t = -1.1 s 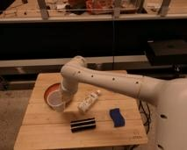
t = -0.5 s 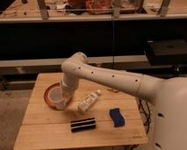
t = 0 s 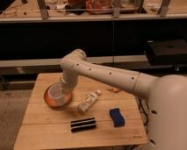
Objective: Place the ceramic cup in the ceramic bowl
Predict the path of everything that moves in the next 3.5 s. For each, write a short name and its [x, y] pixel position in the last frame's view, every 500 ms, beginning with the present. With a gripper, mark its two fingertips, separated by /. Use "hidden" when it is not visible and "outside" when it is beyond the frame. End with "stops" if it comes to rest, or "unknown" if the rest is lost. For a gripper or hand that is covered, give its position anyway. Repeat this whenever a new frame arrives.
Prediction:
white cup: [57, 95] [57, 93] [58, 91] [58, 90] [58, 89] [58, 88] stops
robot's right gripper: [64, 94]/[63, 95] [64, 92]/[63, 93] [64, 91]/[63, 91] [64, 90]/[63, 90] [64, 89]/[62, 89] [67, 88]/[59, 88] [67, 87]/[59, 87] [70, 86]/[56, 86]

